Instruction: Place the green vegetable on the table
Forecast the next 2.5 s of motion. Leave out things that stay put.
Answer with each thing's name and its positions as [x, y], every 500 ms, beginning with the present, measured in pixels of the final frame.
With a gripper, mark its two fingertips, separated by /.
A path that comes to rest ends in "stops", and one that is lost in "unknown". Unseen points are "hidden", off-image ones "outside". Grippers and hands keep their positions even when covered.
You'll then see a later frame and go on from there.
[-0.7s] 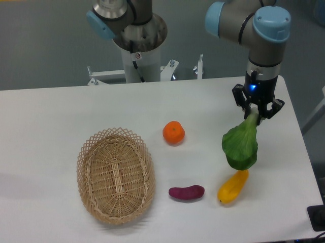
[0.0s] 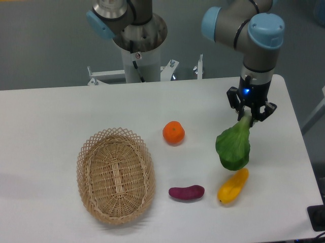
green leafy bok choy: [235, 145] [214, 154] [190, 161] [183, 163] stops
gripper: [252, 124]/[240, 119] [233, 135]/[222, 129] [207, 146]/[198, 138] [206, 152]/[189, 136] [221, 152]/[199, 136] [268, 141]/[239, 129]

